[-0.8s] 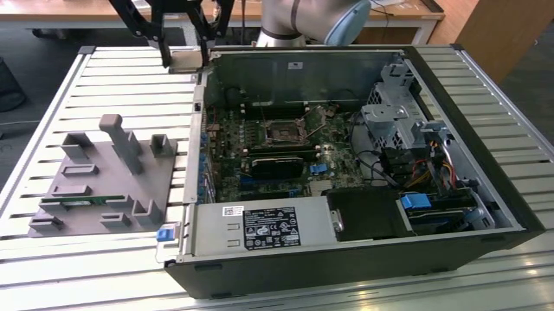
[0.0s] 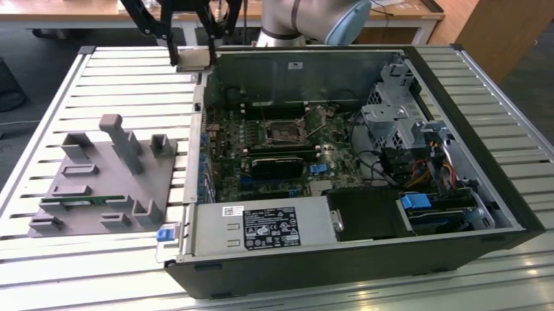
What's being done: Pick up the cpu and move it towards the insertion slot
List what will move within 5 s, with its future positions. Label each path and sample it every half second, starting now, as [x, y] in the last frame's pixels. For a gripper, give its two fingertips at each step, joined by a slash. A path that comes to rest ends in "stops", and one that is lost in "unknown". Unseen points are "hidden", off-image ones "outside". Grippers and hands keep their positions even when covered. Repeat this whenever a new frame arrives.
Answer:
silver square CPU: [194, 60] [198, 59] [203, 58] [207, 56] [210, 55] [217, 53] [223, 51] [228, 50] [232, 49] [235, 48] [239, 47]
gripper: [211, 59]/[178, 59] [216, 58]/[183, 58] [220, 57]/[187, 57] [223, 56]/[191, 56] [227, 55]/[195, 55] [233, 53]/[201, 53] [240, 50]/[209, 50] [244, 49]/[213, 49] [248, 48]/[217, 48] [251, 47]/[220, 47] [254, 47]/[224, 46]

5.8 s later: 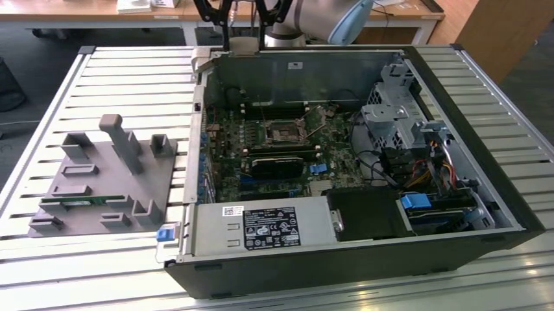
silver square CPU: [244, 46] [248, 46] [251, 45] [254, 45] [257, 44] [261, 43] [266, 41] [273, 40] [280, 39] [287, 39] [293, 39]
gripper: [259, 46]/[229, 45] [262, 45]/[232, 45] [265, 45]/[235, 45] [268, 44]/[238, 44] [271, 44]/[242, 43] [275, 42]/[246, 42] [280, 40]/[251, 40] [286, 39]/[258, 39] [293, 39]/[265, 39] [302, 39]/[274, 39] [308, 39]/[280, 39]

